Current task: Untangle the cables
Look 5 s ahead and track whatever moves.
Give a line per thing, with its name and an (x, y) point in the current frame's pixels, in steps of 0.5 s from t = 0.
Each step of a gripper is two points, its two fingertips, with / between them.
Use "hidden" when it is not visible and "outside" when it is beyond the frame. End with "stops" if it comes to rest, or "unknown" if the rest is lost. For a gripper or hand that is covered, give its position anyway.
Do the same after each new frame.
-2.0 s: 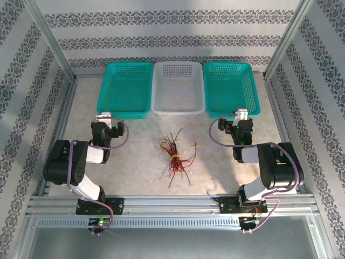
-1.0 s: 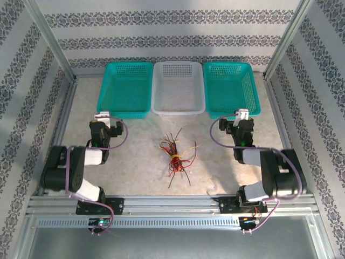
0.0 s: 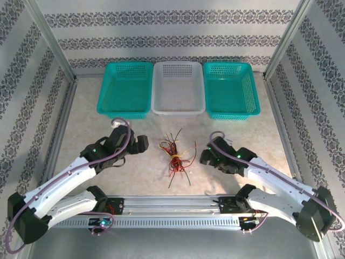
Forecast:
red and black cable bundle: (176, 158) (176, 158) (176, 158) (177, 156) (173, 138) (170, 121) (170, 121) (168, 125) (166, 127) stops
yellow cable: (176, 154) (176, 154) (176, 154) (176, 153) (172, 135) (169, 118) (168, 117) (166, 122) (164, 124) (163, 124) (161, 122)
yellow cable: (170, 153) (170, 153) (170, 153) (172, 151) (168, 133) (163, 116) (162, 115) (161, 119) (160, 121) (160, 121) (157, 119)
robot's left gripper: (127, 143)/(144, 141) (139, 132)/(155, 131) (141, 133)/(155, 132) (141, 133)/(157, 132) (148, 135)/(164, 135) (151, 120)/(167, 123) (151, 111)/(161, 110) (154, 115)/(164, 112) (157, 114)/(164, 112) (161, 111)/(162, 111) (156, 109)/(157, 109)
robot's right gripper: (206, 158)/(224, 165) (182, 148)/(194, 152) (170, 154)/(183, 156) (174, 163)/(180, 163) (171, 143)/(174, 142) (169, 127)/(173, 126) (168, 130)/(172, 128) (167, 132)/(171, 130) (165, 133)/(169, 131) (164, 134)/(168, 132) (177, 118)/(196, 112)

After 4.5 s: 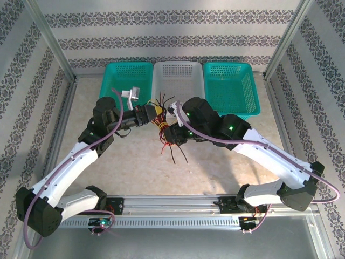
red and black cable bundle: (166, 127) (165, 126) (166, 122) (167, 118) (168, 105) (169, 90) (166, 86) (162, 92) (163, 101) (163, 81) (163, 62)
yellow cable: (163, 124) (161, 122) (162, 118) (163, 113) (163, 101) (164, 87) (162, 86) (160, 94) (161, 97) (159, 82) (157, 68)
yellow cable: (160, 121) (157, 119) (158, 115) (158, 111) (158, 98) (158, 83) (154, 82) (149, 91) (149, 99) (148, 80) (148, 62)
robot's left gripper: (160, 111)/(162, 111) (157, 109)/(157, 109) (154, 100)/(154, 100) (155, 99)/(155, 99) (158, 97)/(158, 98) (159, 74)/(158, 74) (145, 66)/(145, 66) (144, 82)/(146, 82) (148, 94)/(149, 94) (152, 77)/(152, 77) (142, 49)/(142, 49)
robot's right gripper: (164, 134)/(168, 132) (176, 119)/(195, 112) (180, 106)/(188, 108) (181, 94)/(186, 99) (184, 95)/(185, 95) (173, 89)/(173, 89) (171, 111)/(171, 111) (189, 110)/(189, 110) (195, 57)/(195, 57) (175, 61)/(175, 61) (158, 97)/(158, 98)

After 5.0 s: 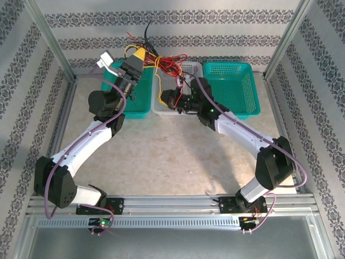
red and black cable bundle: (163, 62) (159, 69) (162, 88) (163, 105) (159, 102) (148, 88) (138, 82) (146, 100) (143, 114) (142, 127) (150, 144)
yellow cable: (157, 68) (153, 79) (159, 89) (162, 93) (156, 92) (145, 95) (144, 99) (171, 91) (174, 99) (174, 117) (180, 135)
yellow cable: (148, 62) (144, 69) (148, 86) (150, 101) (146, 99) (135, 88) (125, 83) (133, 100) (129, 113) (130, 126) (140, 144)
robot's left gripper: (142, 49)/(142, 49) (138, 59)/(138, 59) (145, 77)/(145, 77) (150, 91)/(150, 92) (137, 92)/(137, 92) (124, 67)/(125, 67) (120, 74)/(121, 74) (129, 90)/(130, 90) (120, 102)/(121, 102) (126, 117)/(127, 117) (134, 137)/(136, 136)
robot's right gripper: (158, 97)/(158, 97) (165, 117)/(165, 117) (174, 86)/(174, 86) (194, 41)/(195, 41) (179, 52)/(179, 52) (152, 118)/(152, 118) (170, 115)/(170, 115) (231, 51)/(231, 52) (237, 55)/(237, 56) (225, 85)/(225, 86) (223, 104)/(223, 105)

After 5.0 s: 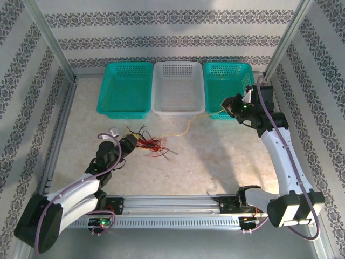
red and black cable bundle: (150, 144) (157, 145) stops
yellow cable: (180, 135) (190, 107) (189, 84) (184, 83) (170, 78) (149, 62) (128, 49) (115, 54) (116, 80) (111, 85) (109, 86)
yellow cable: (140, 144) (146, 149) (149, 151) stops
robot's left gripper: (134, 137)/(136, 136) (124, 143)/(138, 134) (119, 97)/(135, 101) (167, 84)/(178, 102) (170, 95)/(172, 99) (161, 92)/(162, 92) (132, 68)/(132, 68) (121, 65)/(121, 65) (120, 80)/(132, 78) (111, 90)/(123, 86) (133, 157)/(139, 155)
robot's right gripper: (223, 104)/(223, 105) (234, 83)/(234, 83) (247, 48)/(247, 49) (233, 52)/(233, 52) (230, 51)/(230, 51) (240, 57)/(249, 69) (235, 89)/(242, 103) (234, 100)/(241, 113) (231, 107)/(238, 120) (195, 121)/(211, 125) (177, 124)/(193, 124)

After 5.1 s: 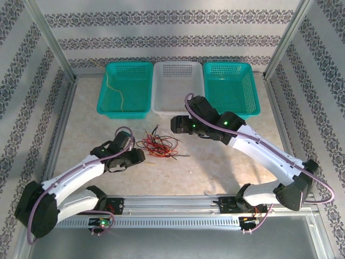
red and black cable bundle: (159, 146) (159, 146) (159, 145) (160, 146) (160, 155) (160, 157) (160, 159) (160, 159) (159, 159) (159, 157) (159, 144)
yellow cable: (149, 151) (149, 151) (149, 148) (151, 139) (156, 142) (157, 142) (153, 150) (151, 152) (149, 153) (148, 149) (150, 128)
robot's left gripper: (137, 160)/(143, 158) (138, 159)/(143, 158) (147, 150)/(147, 150) (145, 137)/(145, 137) (155, 135)/(155, 135) (156, 135)/(156, 135) (140, 148)/(151, 149) (145, 137)/(152, 137) (134, 141)/(142, 140) (142, 143)/(142, 143) (148, 111)/(148, 111)
robot's right gripper: (174, 125)/(190, 125) (178, 127)/(193, 128) (184, 125)/(197, 127) (180, 122)/(194, 123) (164, 125)/(179, 125) (157, 134)/(166, 134) (166, 130)/(176, 132) (175, 127)/(186, 130) (180, 128)/(191, 131) (180, 129)/(191, 133) (171, 140)/(184, 141)

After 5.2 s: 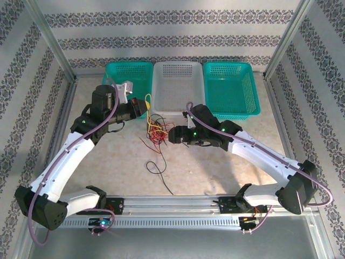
yellow cable: (151, 120) (149, 127) (156, 118) (157, 109) (151, 99) (147, 92) (146, 91) (147, 86) (155, 90) (160, 98) (157, 97)
robot's left gripper: (148, 106)/(148, 106) (146, 115)/(146, 115) (155, 106)/(155, 106) (158, 93)/(158, 93) (145, 74)/(145, 74) (138, 70)/(138, 70) (138, 69)/(138, 69) (135, 59)/(135, 59) (132, 57)/(132, 57) (139, 72)/(139, 72) (140, 74)/(140, 74)
robot's right gripper: (170, 138)/(183, 139) (172, 122)/(186, 124) (179, 98)/(192, 102) (155, 110)/(167, 111) (159, 130)/(166, 132) (180, 123)/(189, 127) (165, 122)/(176, 126) (163, 140)/(169, 142) (175, 130)/(185, 133) (203, 95)/(217, 98) (167, 95)/(181, 94)

